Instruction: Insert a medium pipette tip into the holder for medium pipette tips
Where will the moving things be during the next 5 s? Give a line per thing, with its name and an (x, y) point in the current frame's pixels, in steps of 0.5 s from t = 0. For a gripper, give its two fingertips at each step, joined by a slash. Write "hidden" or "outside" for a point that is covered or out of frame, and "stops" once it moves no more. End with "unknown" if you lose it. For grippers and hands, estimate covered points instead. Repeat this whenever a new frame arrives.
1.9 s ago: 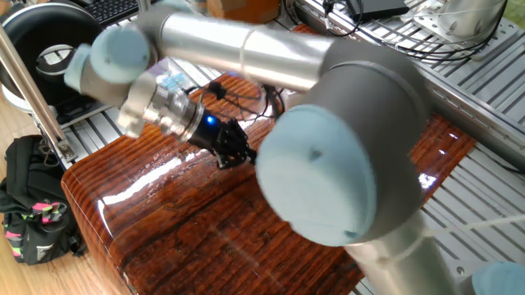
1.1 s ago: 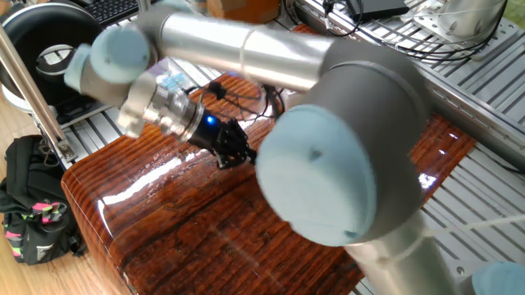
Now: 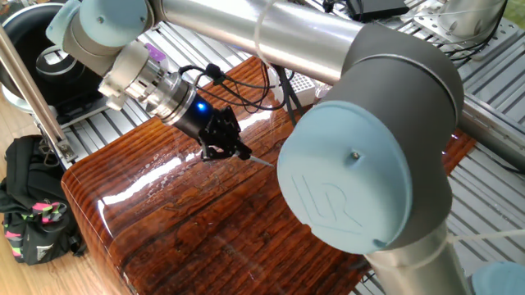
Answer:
translucent blue pipette tip: (261, 161) (263, 158) (263, 157) (244, 125) (226, 111) (218, 113) (221, 108) (231, 100) (245, 88) (248, 85) (259, 62)
gripper: (248, 156)/(248, 155) (249, 145)/(249, 145) (246, 119)/(246, 118) (229, 103)/(229, 103) (224, 104)/(224, 103) (212, 103)/(212, 103) (233, 88)/(233, 87) (246, 83)/(246, 82) (241, 79)/(241, 79) (255, 56)/(255, 55) (260, 36)/(260, 35)

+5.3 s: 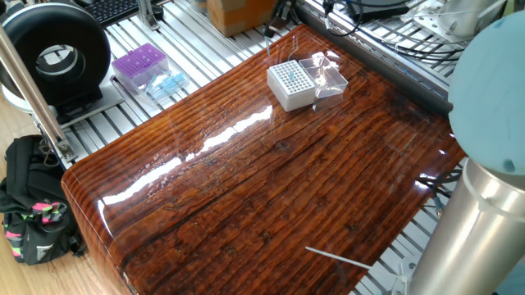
translucent blue pipette tip: (268, 45) (272, 50) (279, 56) (286, 60) (286, 60) (286, 60) (288, 57) (288, 54) (285, 57) stops
gripper: (267, 37)/(267, 37) (274, 44)/(274, 43) (281, 51)/(281, 51) (286, 52)/(286, 51) (289, 46)/(289, 46) (291, 43)/(291, 43) (287, 50)/(287, 50) (288, 56)/(288, 56) (289, 57)/(289, 57) (288, 59)/(289, 58) (288, 53)/(288, 53)

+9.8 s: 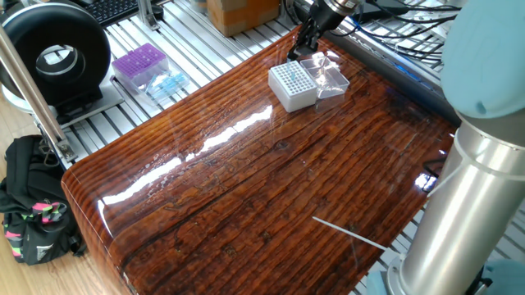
gripper: (290, 60)/(290, 57) (290, 62)/(291, 57) (291, 63)/(291, 56) (292, 60)/(292, 59) (291, 63)/(291, 63) (301, 69)/(301, 69) (315, 69)/(315, 69) (316, 68)/(316, 68) (292, 71)/(292, 71) (268, 79)/(268, 79) (270, 89)/(271, 88)

